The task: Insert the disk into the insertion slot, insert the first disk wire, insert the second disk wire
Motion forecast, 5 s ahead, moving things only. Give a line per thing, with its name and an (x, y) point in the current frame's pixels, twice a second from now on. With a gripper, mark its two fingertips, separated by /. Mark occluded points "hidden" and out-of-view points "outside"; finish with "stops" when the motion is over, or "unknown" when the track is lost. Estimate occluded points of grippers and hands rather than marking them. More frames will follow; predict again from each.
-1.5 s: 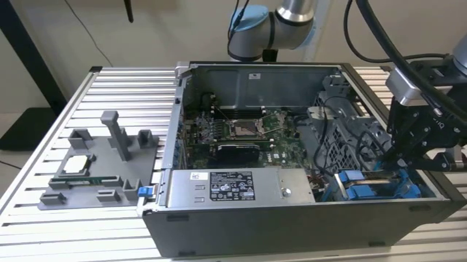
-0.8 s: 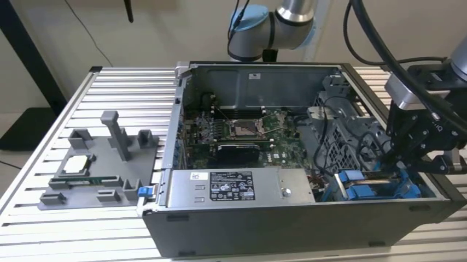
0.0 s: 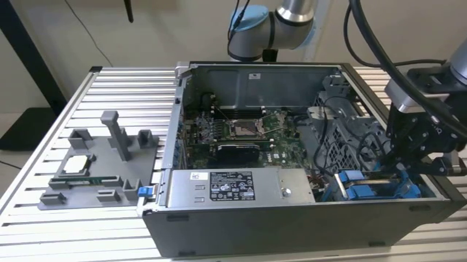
gripper: (388, 167)/(388, 167) (387, 168)/(387, 168) (387, 168)/(387, 168) (387, 169)/(387, 169) (387, 169)/(387, 169) (387, 168)/(387, 168) (386, 168)/(386, 168) (386, 168)/(386, 168) (384, 170)/(384, 170) (381, 161)/(391, 179) (376, 146)/(401, 191)

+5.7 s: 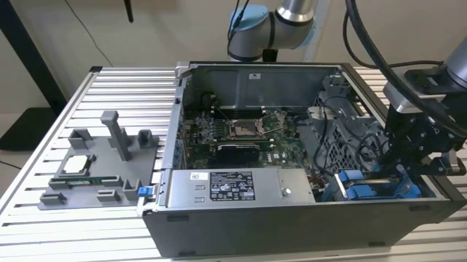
gripper: (379, 142)/(406, 186) (383, 136)/(411, 181) (385, 133)/(414, 178) (386, 132)/(414, 177) (386, 129)/(414, 173) (386, 126)/(414, 170) (386, 124)/(415, 167) (388, 122)/(416, 165) (389, 120)/(417, 162) (390, 118)/(418, 159) (394, 118)/(423, 159)

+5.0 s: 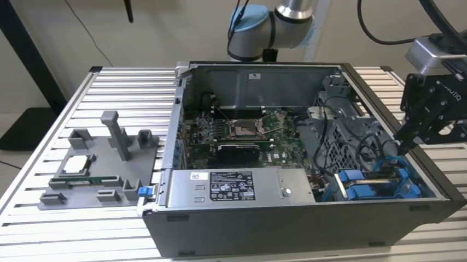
gripper: (394, 118)/(423, 159) (396, 121)/(425, 162) (395, 124)/(423, 166) (393, 125)/(421, 167) (393, 125)/(421, 167) (393, 126)/(421, 167) (401, 149)/(401, 149) (402, 148)/(402, 148) (395, 124)/(423, 166) (398, 124)/(427, 166) (400, 127)/(429, 169)

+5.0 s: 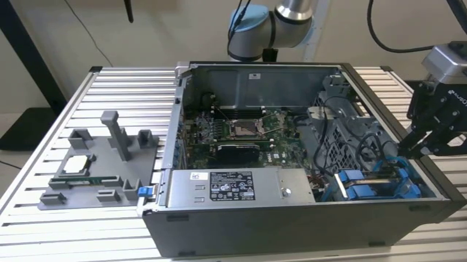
gripper: (400, 127)/(429, 169) (399, 127)/(428, 170) (398, 125)/(424, 168) (397, 122)/(420, 166) (397, 122)/(419, 165) (402, 146)/(402, 146) (402, 146)/(402, 146) (403, 146)/(403, 146) (403, 143)/(403, 143) (399, 140)/(399, 140) (394, 138)/(394, 138)

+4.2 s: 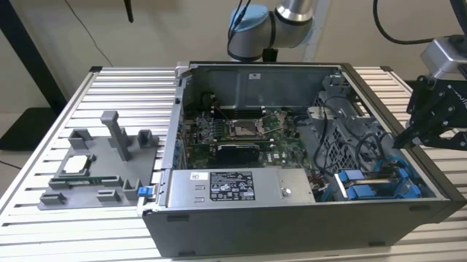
gripper: (401, 142)/(401, 142) (397, 139)/(397, 139) (392, 138)/(392, 138) (384, 139)/(384, 139) (378, 140)/(378, 140) (376, 143)/(376, 143) (375, 147)/(375, 147) (374, 150)/(374, 150) (376, 152)/(376, 152) (379, 154)/(379, 154) (382, 155)/(382, 155)

